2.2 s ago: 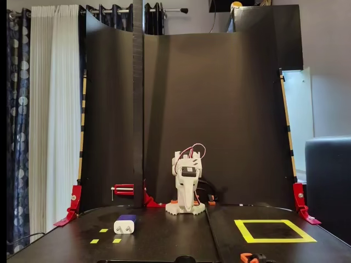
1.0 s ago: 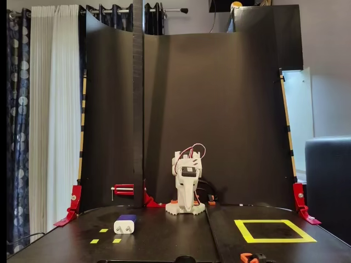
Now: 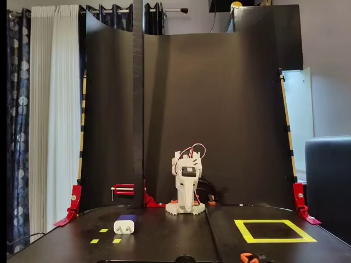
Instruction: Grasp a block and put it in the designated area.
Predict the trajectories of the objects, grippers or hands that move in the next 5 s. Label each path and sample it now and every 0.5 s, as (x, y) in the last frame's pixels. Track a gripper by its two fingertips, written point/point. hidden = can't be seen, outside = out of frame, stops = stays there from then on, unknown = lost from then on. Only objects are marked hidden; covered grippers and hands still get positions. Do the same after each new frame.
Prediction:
gripper: (189, 213)/(189, 213) (189, 213)/(189, 213) (189, 213)/(189, 213) (181, 192)/(181, 192) (172, 171)/(172, 171) (152, 189)/(152, 189) (131, 198)/(131, 198) (117, 210)/(117, 210) (115, 212)/(136, 215) (113, 215)/(140, 218) (112, 227)/(139, 230)

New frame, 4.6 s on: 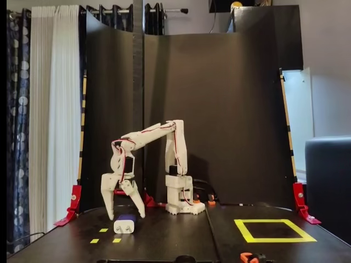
blue and white charger block: (125, 224) (125, 224) (124, 222) (124, 220) (134, 205) (161, 206) (198, 205) (237, 203) (258, 210) (268, 220) (270, 224)
gripper: (112, 218)/(139, 221) (112, 228)/(139, 230) (113, 231)/(131, 232) (114, 225)/(132, 226) (124, 212)/(142, 214) (145, 215)/(164, 216) (189, 212)/(209, 213) (228, 209)/(247, 209) (251, 215)/(270, 215) (257, 229)/(276, 228) (259, 231)/(277, 231)

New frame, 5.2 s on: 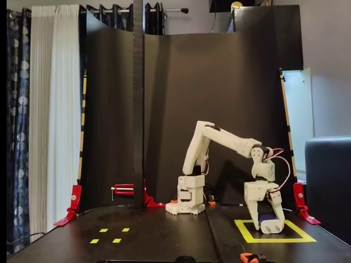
gripper: (259, 232)/(277, 231) (259, 231)/(281, 231) (255, 225)/(281, 226) (252, 198)/(278, 197) (251, 198)/(252, 198) (245, 193)/(245, 193) (202, 186)/(203, 186) (170, 173)/(170, 173) (176, 180)/(176, 180) (181, 200)/(181, 200) (186, 207)/(186, 206)

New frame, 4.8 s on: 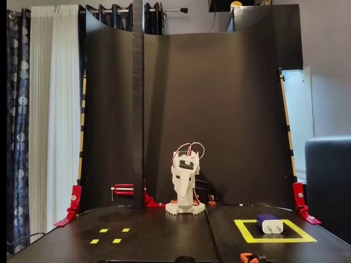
gripper: (183, 202)/(183, 202) (187, 213)/(187, 212) stops

